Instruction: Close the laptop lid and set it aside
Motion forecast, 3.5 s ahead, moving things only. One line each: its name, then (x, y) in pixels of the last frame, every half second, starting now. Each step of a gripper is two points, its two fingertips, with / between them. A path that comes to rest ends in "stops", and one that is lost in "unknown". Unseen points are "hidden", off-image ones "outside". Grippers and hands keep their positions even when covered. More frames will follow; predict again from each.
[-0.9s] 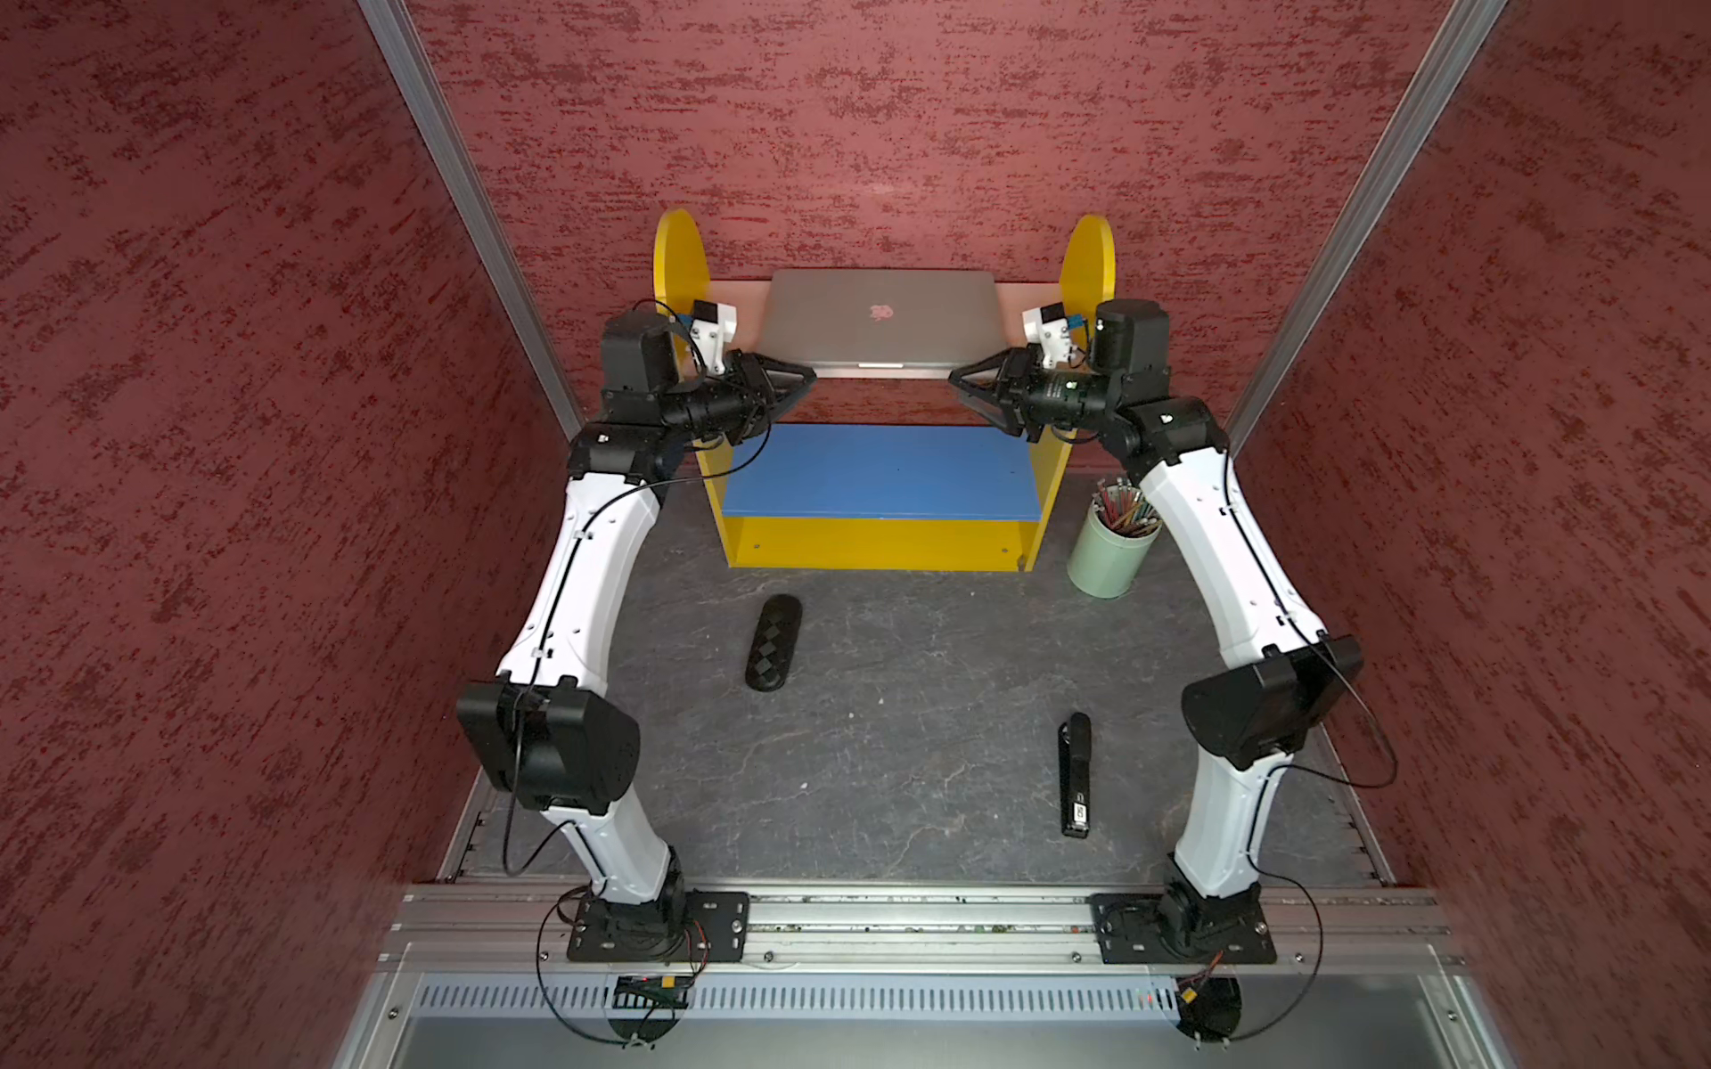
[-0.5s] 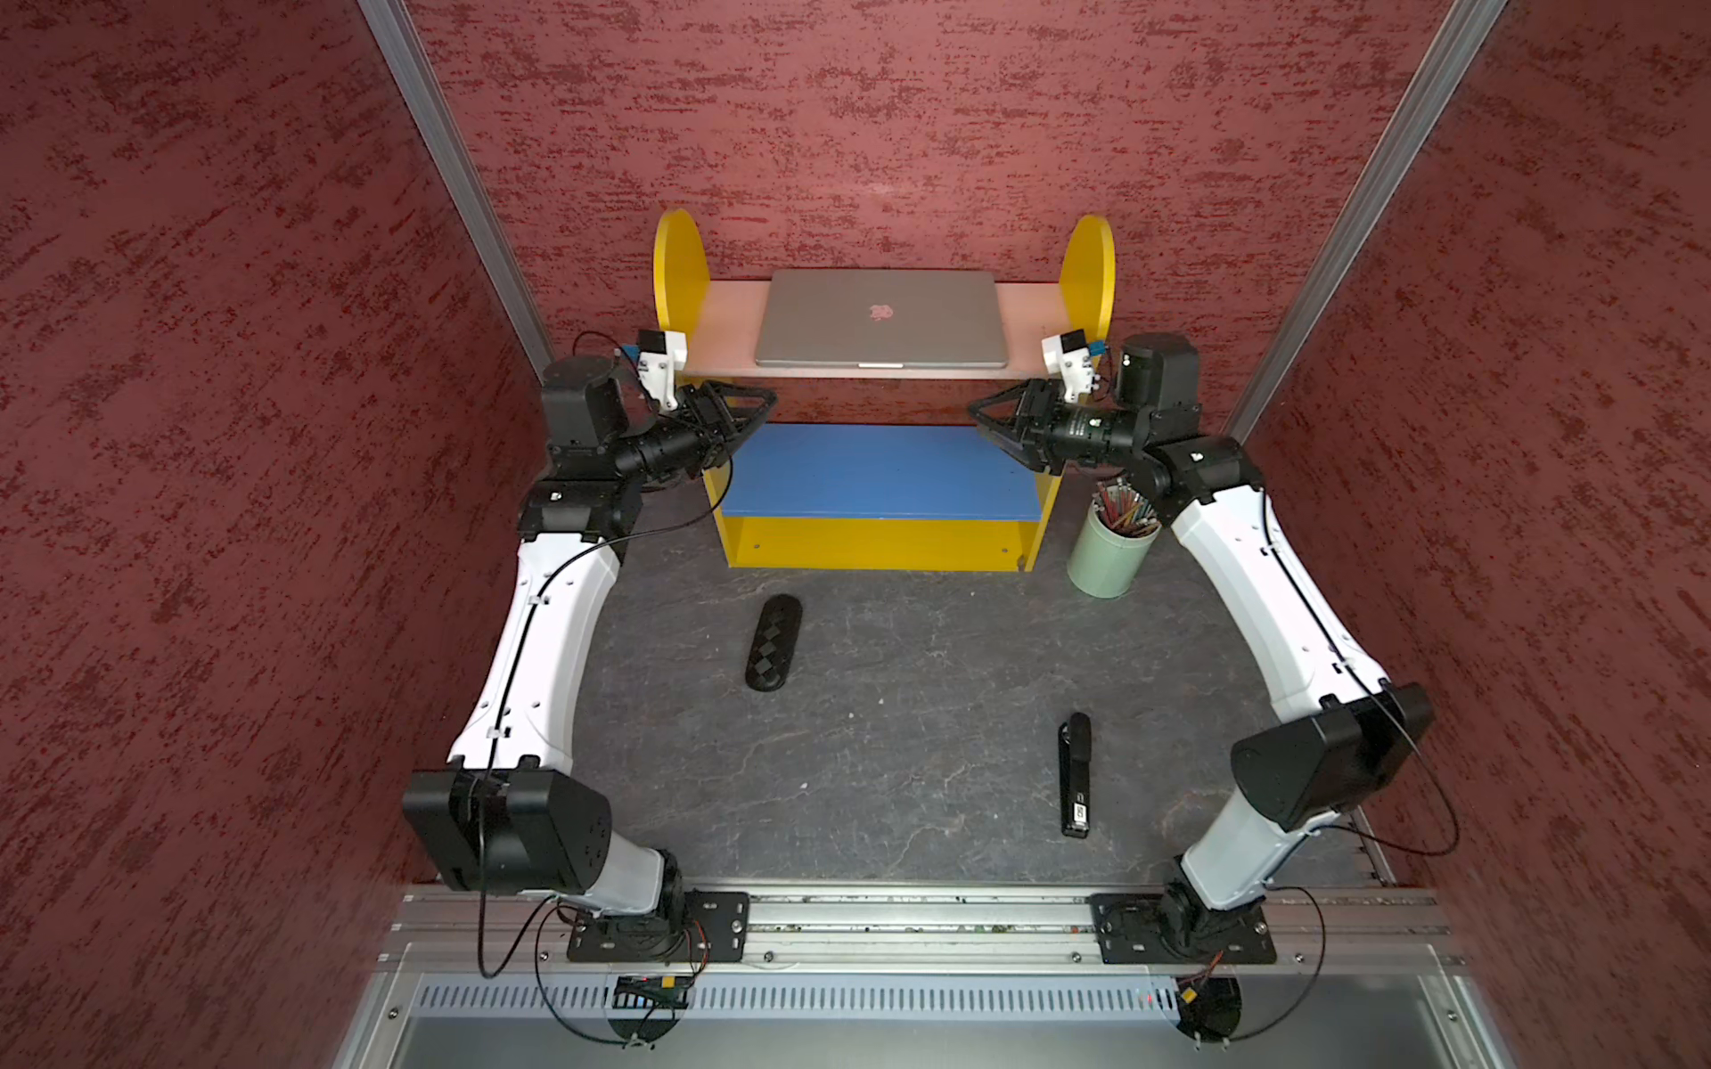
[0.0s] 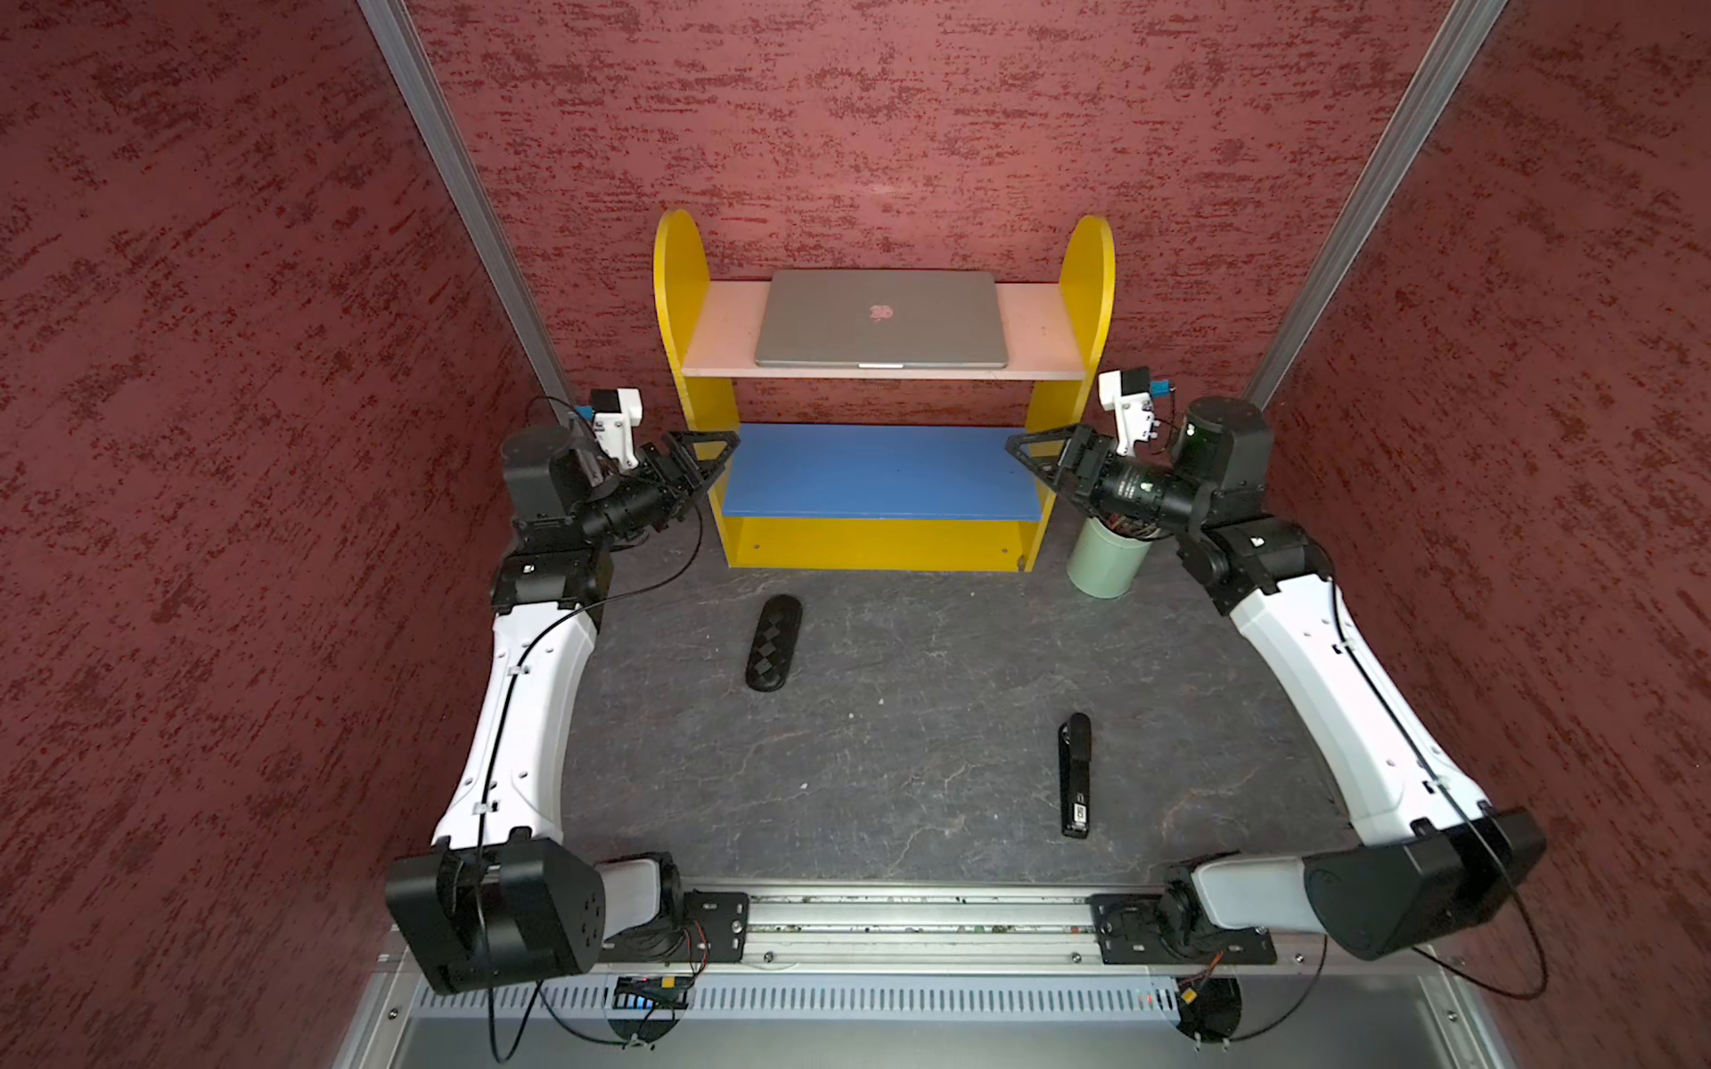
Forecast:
robot's left gripper: (719, 462)/(734, 438) (686, 491)/(713, 467) (653, 539)/(690, 509) (623, 571)/(665, 536) (605, 620)/(650, 580) (592, 652)/(645, 609) (615, 635)/(677, 606) (653, 612)/(715, 601)
robot's right gripper: (1012, 441)/(1033, 462) (1055, 493)/(1097, 493) (1094, 540)/(1157, 542) (1122, 564)/(1191, 580) (1130, 585)/(1196, 609) (1131, 595)/(1197, 619) (1120, 598)/(1187, 616) (1099, 597)/(1163, 604)

